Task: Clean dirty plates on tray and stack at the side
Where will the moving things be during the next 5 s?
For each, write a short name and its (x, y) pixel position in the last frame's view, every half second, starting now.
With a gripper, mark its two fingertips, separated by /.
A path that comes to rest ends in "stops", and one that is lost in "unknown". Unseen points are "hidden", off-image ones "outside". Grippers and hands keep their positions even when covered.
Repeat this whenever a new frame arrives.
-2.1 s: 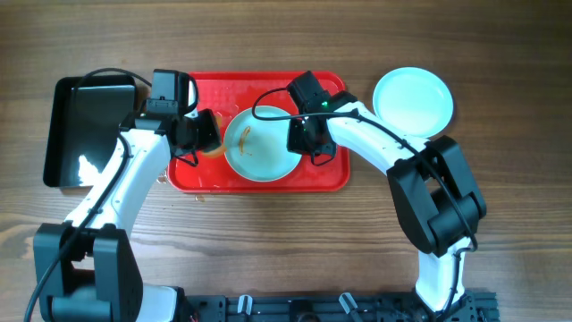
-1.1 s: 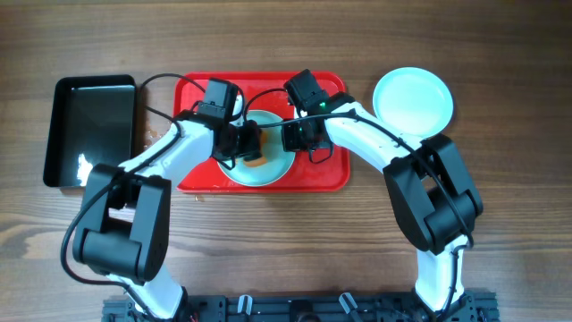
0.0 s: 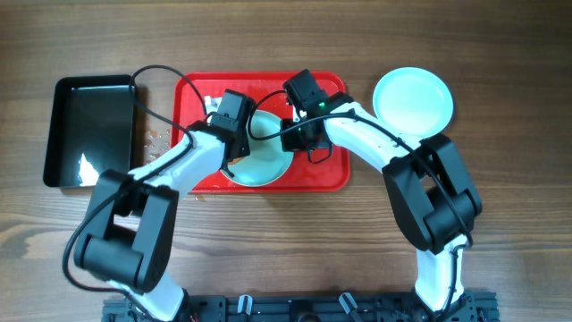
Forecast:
orange and green sponge: (236, 147) (234, 148) (233, 149) (231, 149) (237, 148) (246, 147) (253, 149) (236, 150) (235, 150) (255, 150) (236, 148)
robot's left gripper: (220, 145)/(227, 143) (225, 135)/(235, 133) (223, 147)/(233, 145) (221, 137)/(231, 135) (225, 144)/(232, 143) (240, 142)/(240, 142) (258, 144)/(258, 144) (205, 147)/(205, 147) (229, 130)/(229, 130) (256, 148)/(256, 148) (211, 148)/(211, 148)

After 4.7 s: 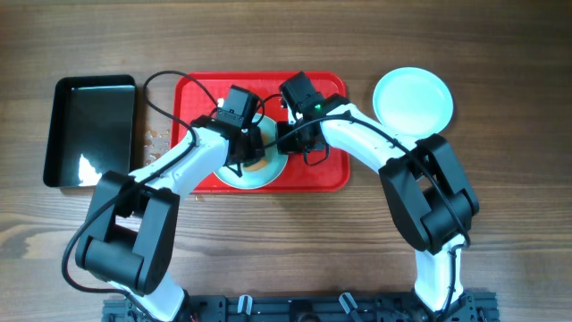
light blue plate: (250, 151) (250, 151) (250, 151) (250, 151) (249, 151) (249, 151) (249, 151) (252, 150) (269, 119) (286, 77) (290, 57)
orange and green sponge: (254, 153) (227, 146) (247, 144) (253, 143) (229, 144) (243, 152) (243, 152) (211, 139) (199, 135) (206, 141) (208, 145)
robot's left gripper: (245, 151)/(246, 151) (208, 134)/(208, 134) (252, 136)/(252, 136) (245, 137)/(245, 137) (213, 139)/(213, 139) (245, 140)/(245, 140) (228, 157)/(228, 157) (189, 130)/(189, 130) (187, 129)/(187, 129) (202, 141)/(202, 141) (202, 142)/(202, 142)
robot's right gripper: (287, 148)/(287, 148) (287, 148)/(287, 148) (287, 148)/(287, 148) (287, 148)/(287, 148) (286, 147)/(286, 147) (286, 148)/(286, 148) (286, 148)/(287, 148) (288, 148)/(288, 148) (305, 98)/(305, 98) (310, 62)/(310, 62) (306, 42)/(306, 42)

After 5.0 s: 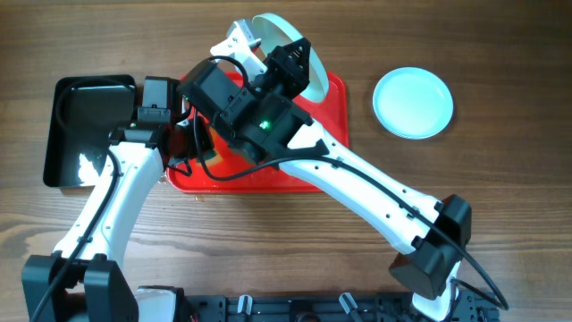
light blue plate: (290, 57) (317, 84) (354, 91) (390, 98) (413, 102) stops
orange and green sponge: (208, 145) (207, 146) (207, 138) (207, 131) (184, 122) (116, 157) (111, 154) hidden hidden hidden hidden
robot's left gripper: (202, 142)/(202, 142) (202, 143)/(202, 143) (202, 143)/(202, 143) (202, 142)/(202, 142) (174, 118)/(174, 118) (98, 151)/(110, 135) (94, 129)/(108, 106) (135, 142)/(156, 113) stops
robot's right gripper: (306, 42)/(306, 42) (358, 71)/(358, 71) (455, 96)/(455, 96) (437, 105)/(472, 127) (343, 106)/(374, 118) (268, 141)/(304, 140) (270, 144)/(310, 141) (348, 181)/(400, 174) (355, 190)/(407, 183) (345, 175)/(395, 168) (384, 153)/(428, 149)

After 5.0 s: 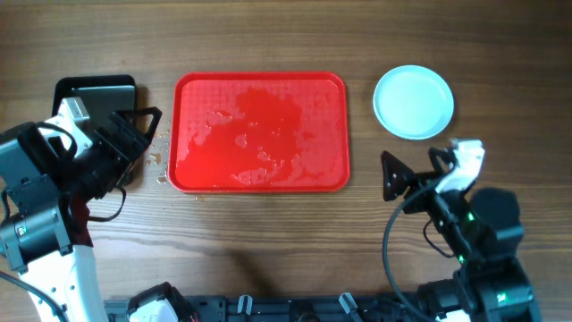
robot's left gripper: (139, 142)/(158, 113) (139, 142)/(158, 113) (139, 142)/(158, 113) (139, 142)/(158, 113) (139, 142)/(158, 113) (140, 142)/(159, 113) (169, 155)/(207, 142) (171, 167)/(214, 170) (161, 168)/(207, 171) (150, 169)/(197, 171) (140, 171)/(188, 169)
robot's right gripper: (384, 153)/(428, 149) (411, 159)/(457, 153) (425, 157)/(468, 160) (431, 161)/(480, 166) stops

